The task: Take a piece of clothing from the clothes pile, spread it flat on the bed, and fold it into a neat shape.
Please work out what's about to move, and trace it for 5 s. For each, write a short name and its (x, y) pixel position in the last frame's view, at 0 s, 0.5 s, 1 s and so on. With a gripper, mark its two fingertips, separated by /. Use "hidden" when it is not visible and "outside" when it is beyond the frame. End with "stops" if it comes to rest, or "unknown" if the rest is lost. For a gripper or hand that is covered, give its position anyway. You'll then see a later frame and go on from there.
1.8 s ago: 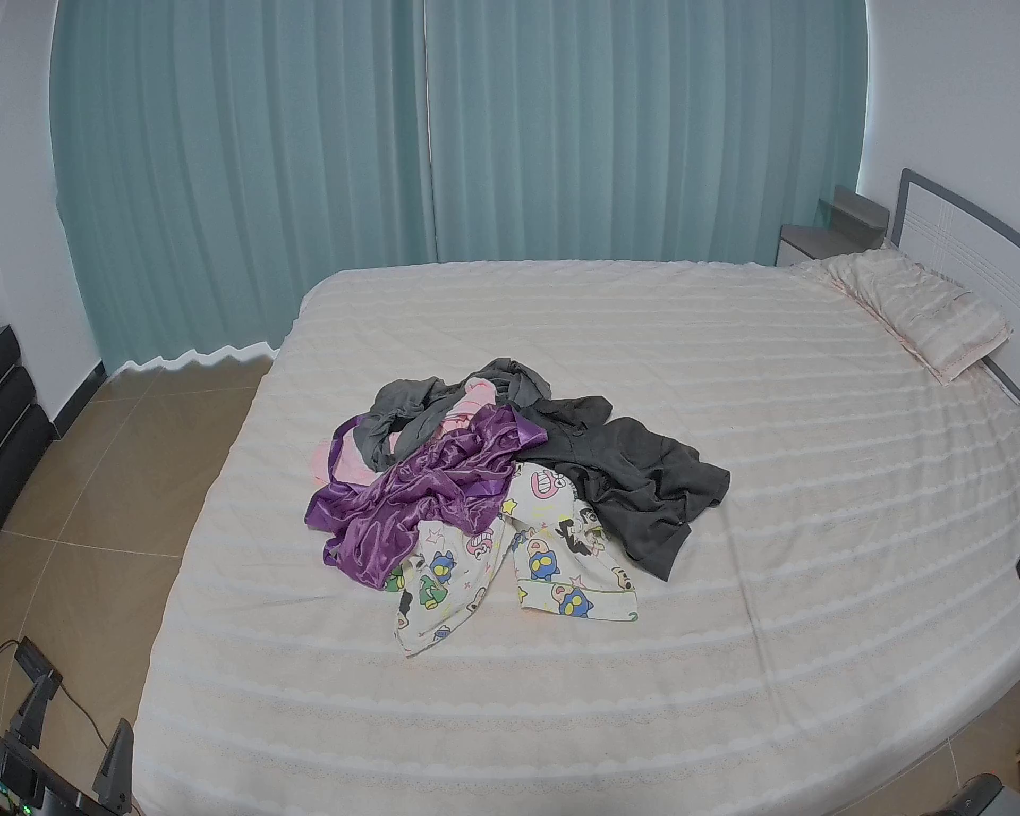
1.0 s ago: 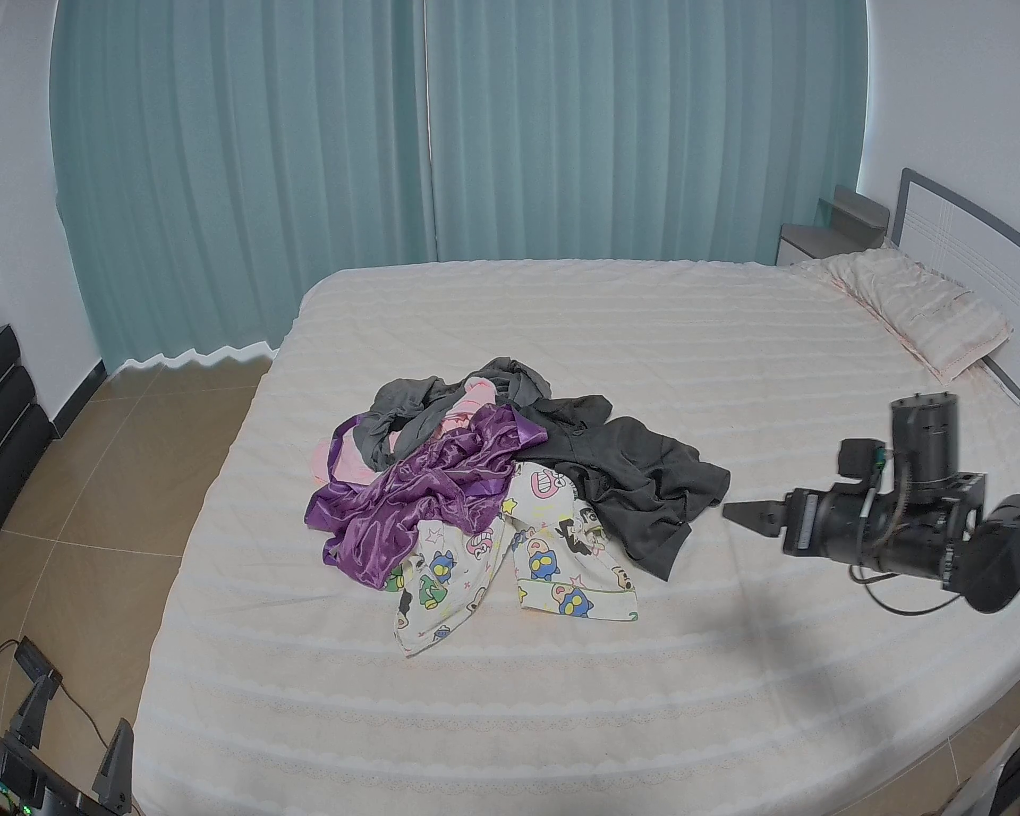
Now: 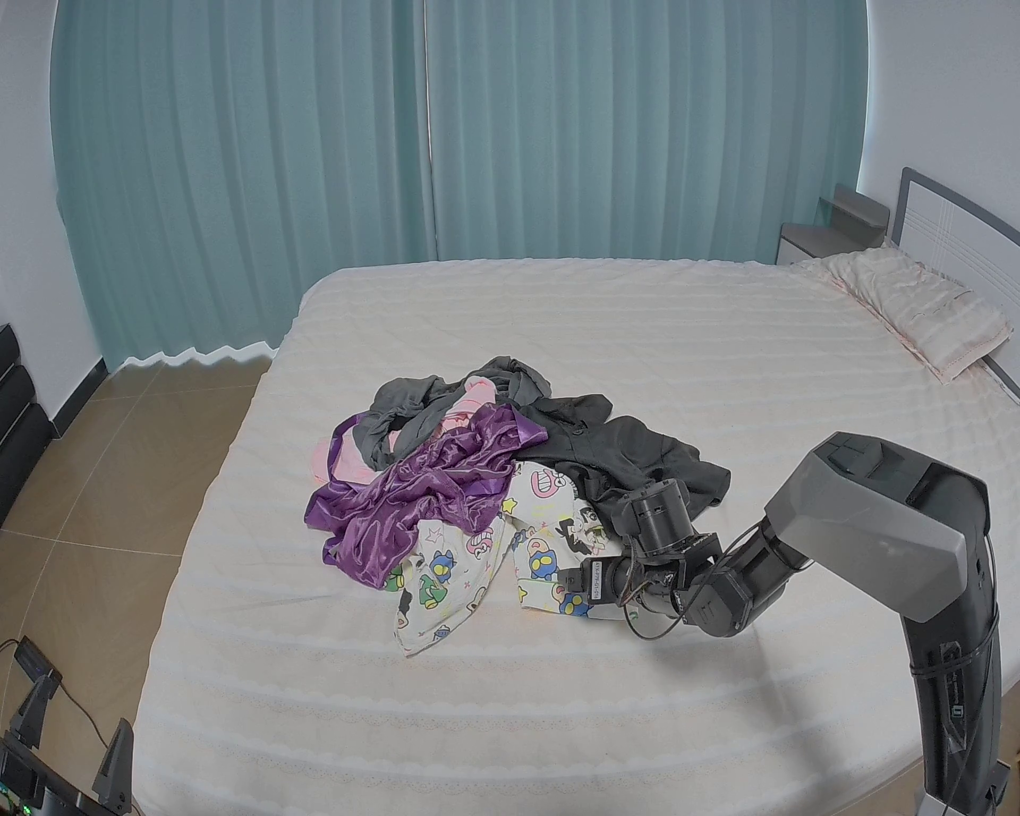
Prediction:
white cartoon-print pajama shirt: (507, 548) (507, 548) (510, 549) (523, 556) (542, 566) (563, 577) (583, 582) (594, 567) (607, 546) (622, 524) (622, 521)
robot's left gripper: (50, 680)/(124, 721) (50, 680)/(124, 721) (50, 680)/(124, 721) (50, 680)/(124, 721) (50, 680)/(124, 721) (50, 680)/(124, 721) (19, 632)/(91, 697) (141, 588)/(210, 668) (322, 597)/(393, 660) (415, 629)/(485, 675) (420, 602)/(488, 640)
robot's right gripper: (564, 572)/(634, 569) (552, 562)/(621, 560) (589, 568)/(593, 568) (609, 591)/(613, 591) (645, 609)/(648, 609) (688, 620)/(691, 620) (726, 585)/(728, 585) (748, 513)/(749, 513) (758, 438)/(758, 439) (760, 383)/(760, 385) (763, 375)/(764, 376)

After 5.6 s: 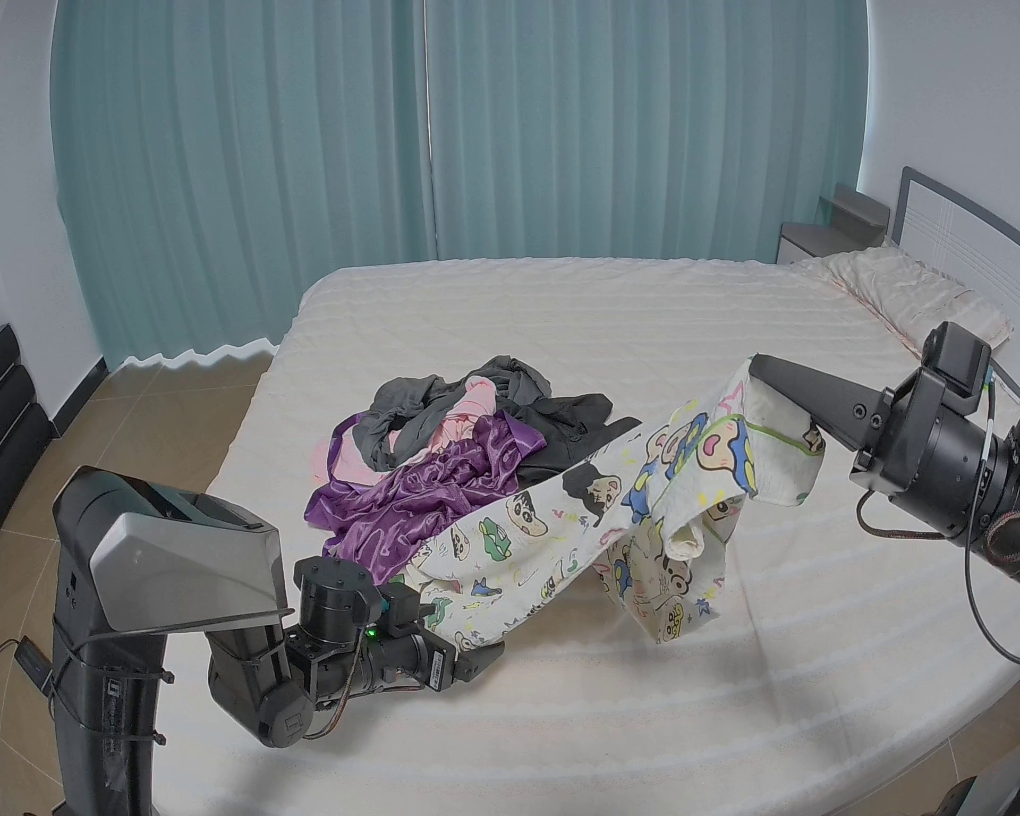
white cartoon-print pajama shirt: (622, 518) (622, 521) (596, 551) (579, 558) (561, 565) (560, 568) (562, 571) (564, 573) (569, 577) (576, 581) (571, 594)
robot's left gripper: (432, 609)/(498, 643) (438, 626)/(443, 628) (387, 517)/(391, 517) (411, 384)/(417, 382) (405, 422)/(410, 420) (418, 476)/(423, 474) (425, 489)/(430, 488) (430, 489)/(435, 487) (449, 500)/(454, 498) (456, 506)/(461, 505) (458, 508)/(463, 507)
robot's right gripper: (757, 363)/(757, 365) (763, 361)/(763, 363) (743, 415)/(745, 417) (723, 313)/(725, 316) (728, 390)/(729, 393) (688, 489)/(688, 491) (686, 502)/(687, 504) (716, 478)/(716, 480) (717, 486)/(717, 488) (727, 477)/(727, 479) (731, 472)/(731, 474)

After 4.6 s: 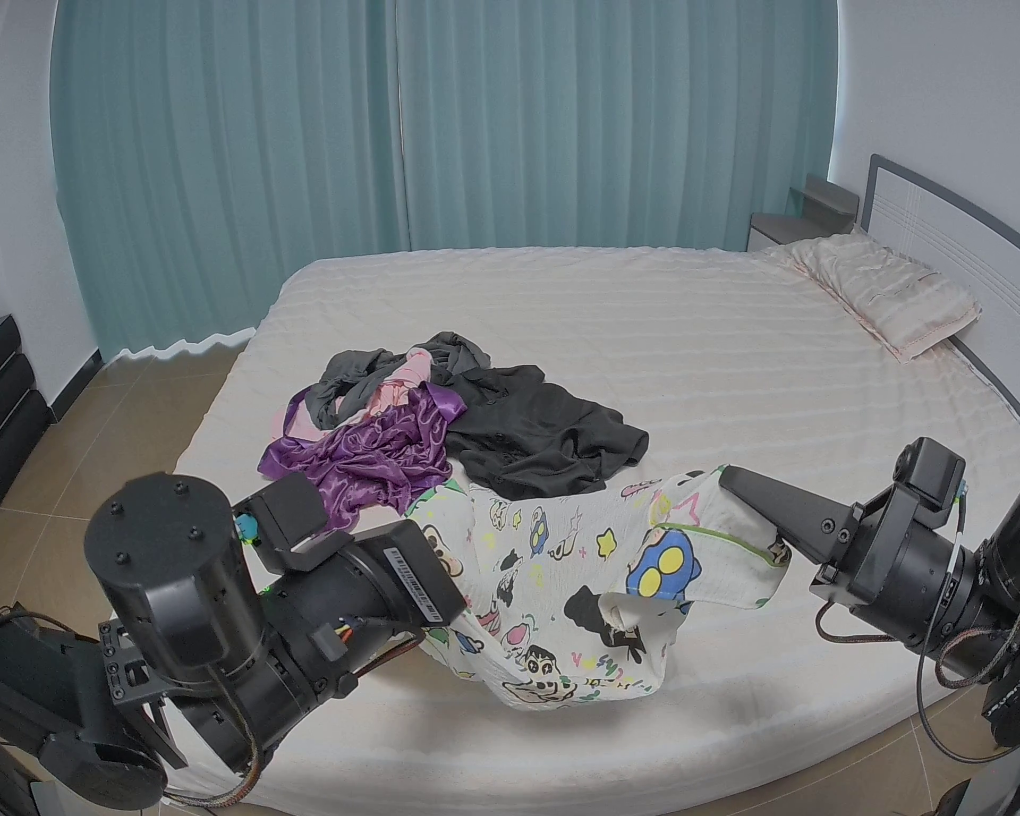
white cartoon-print pajama shirt: (577, 582) (570, 597) (562, 607) (559, 613) (560, 617) (561, 621) (569, 618) (578, 614) (613, 665) (627, 690) (607, 648)
robot's left gripper: (455, 506)/(461, 504) (458, 508)/(463, 507) (457, 503)/(463, 502) (456, 499)/(461, 498) (456, 498)/(462, 496) (456, 498)/(462, 496) (456, 495)/(461, 494) (429, 477)/(435, 475) (356, 439)/(361, 438) (311, 437)/(316, 435) (307, 426)/(312, 423)
robot's right gripper: (728, 476)/(728, 478) (732, 471)/(732, 473) (739, 463)/(739, 465) (748, 448)/(748, 451) (755, 441)/(755, 443) (764, 432)/(764, 435) (772, 425)/(771, 428) (813, 416)/(812, 417) (969, 426)/(963, 426) (993, 410)/(987, 410) (874, 304)/(872, 306)

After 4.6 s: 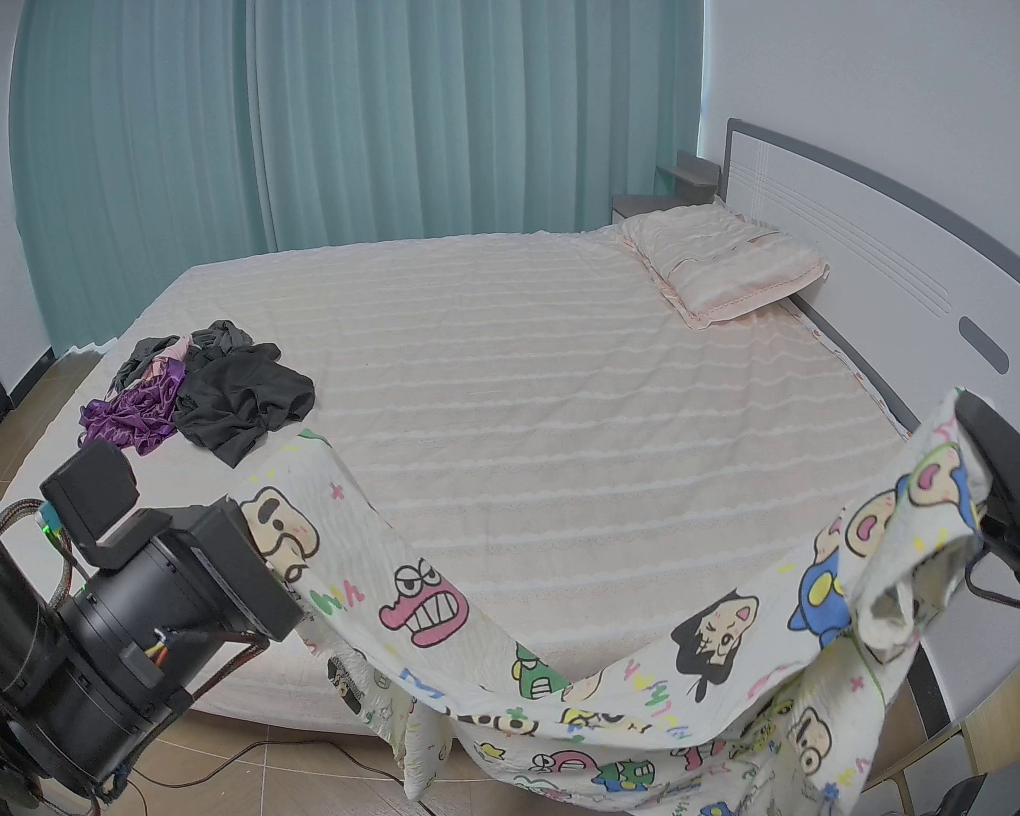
white cartoon-print pajama shirt: (628, 693) (602, 637) (576, 580) (568, 567) (571, 582) (559, 600) (551, 618) (548, 634) (545, 649) stops
robot's left gripper: (317, 456)/(323, 455) (312, 423)/(317, 421) (328, 385)/(332, 382) (362, 374)/(366, 372) (387, 402)/(391, 401) (394, 442)/(398, 441) (395, 472)/(399, 470) (396, 486)/(400, 485) (384, 506)/(415, 496) (336, 508)/(395, 479) (304, 511)/(359, 480)
robot's right gripper: (957, 392)/(953, 392) (861, 301)/(860, 303) (821, 266)/(821, 269) (782, 278)/(783, 280) (762, 309)/(763, 311) (737, 362)/(739, 364) (722, 392)/(724, 393) (710, 415)/(712, 416) (689, 442)/(705, 456) (703, 419)/(741, 455) (736, 420)/(773, 458)

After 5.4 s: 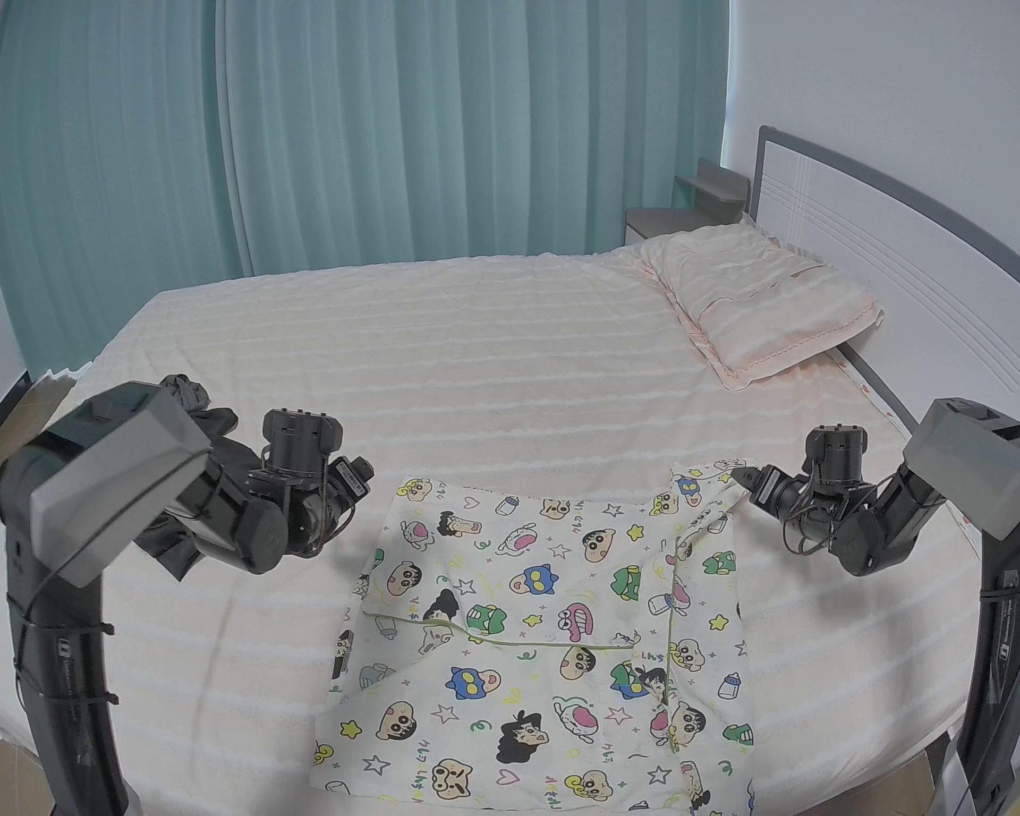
white cartoon-print pajama shirt: (545, 645) (545, 645) (545, 645) (545, 645) (547, 645) (556, 645) (564, 645) (574, 644) stops
robot's left gripper: (311, 514)/(364, 471) (335, 541)/(388, 481) (336, 544)/(391, 482) (337, 546)/(392, 485) (338, 549)/(393, 489) (341, 555)/(397, 495) (341, 557)/(398, 498) (341, 558)/(398, 499) (344, 566)/(401, 508) (367, 626)/(431, 583) (348, 666)/(421, 657)
robot's right gripper: (736, 475)/(782, 505) (650, 568)/(722, 564) (632, 599)/(705, 580) (641, 610)/(697, 587) (685, 578)/(689, 577) (758, 569)/(762, 569) (804, 568)/(807, 568) (823, 567)/(826, 567) (802, 558)/(849, 567) (799, 513)/(843, 549) (770, 537)/(814, 569)

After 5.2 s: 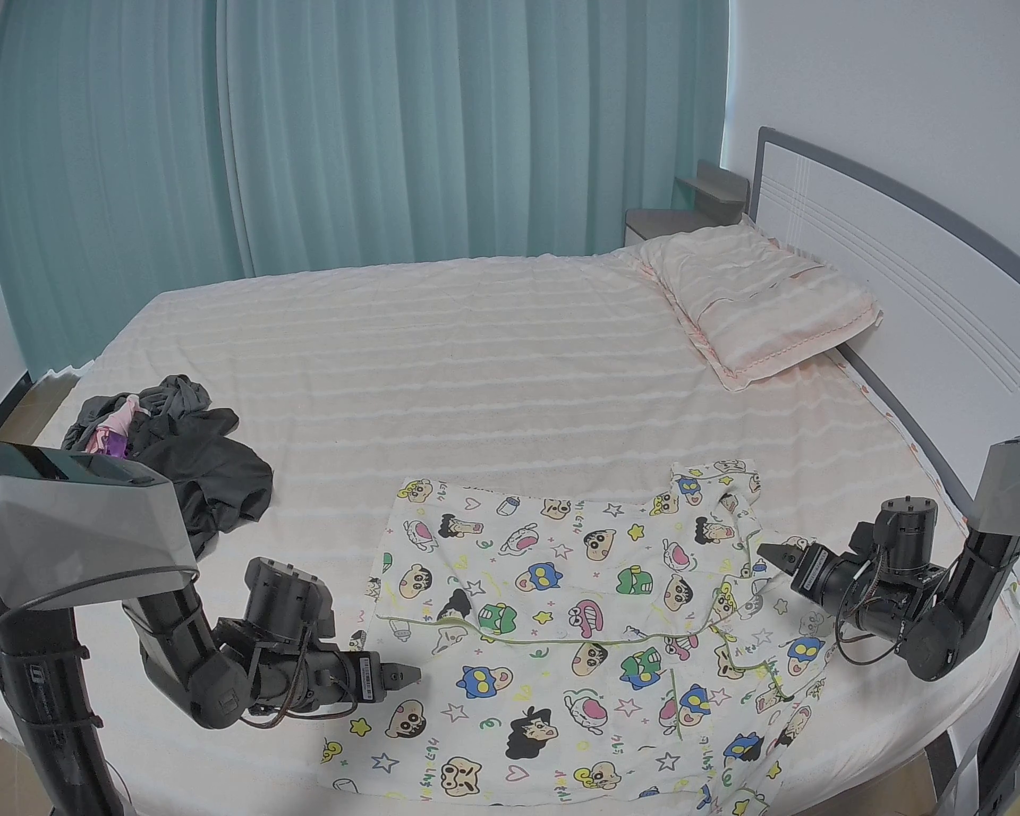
robot's left gripper: (345, 673)/(415, 673) (354, 675)/(417, 687) (364, 703)/(405, 715) (383, 707)/(386, 708) (441, 740)/(444, 741) (449, 765)/(472, 776) (438, 780)/outside (440, 809)/outside (442, 792)/outside (402, 753)/(481, 750) (393, 755)/(466, 737)

